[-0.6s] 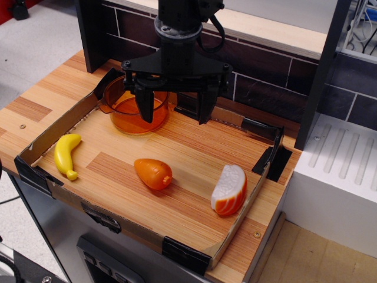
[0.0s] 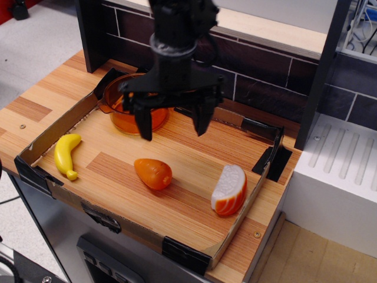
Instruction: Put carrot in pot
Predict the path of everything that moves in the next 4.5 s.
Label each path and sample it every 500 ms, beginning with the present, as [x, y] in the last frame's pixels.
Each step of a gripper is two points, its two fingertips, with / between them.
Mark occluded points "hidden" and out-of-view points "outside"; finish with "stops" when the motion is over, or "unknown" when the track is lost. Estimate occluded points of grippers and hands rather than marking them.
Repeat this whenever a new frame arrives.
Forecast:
orange toy carrot: [153, 173] [153, 173] [153, 173] [154, 173] [154, 163] [150, 137] [142, 113] [133, 88] [130, 96] [129, 109]
black robot gripper: [147, 140]/[200, 135] [137, 165]/[183, 149] [127, 189]/[167, 163] [137, 193]/[172, 171] [143, 185]/[174, 166] [139, 159]/[170, 142] [131, 133]/[160, 116] [123, 106]/[149, 90] [120, 87]/[150, 67] [118, 73]/[153, 50]

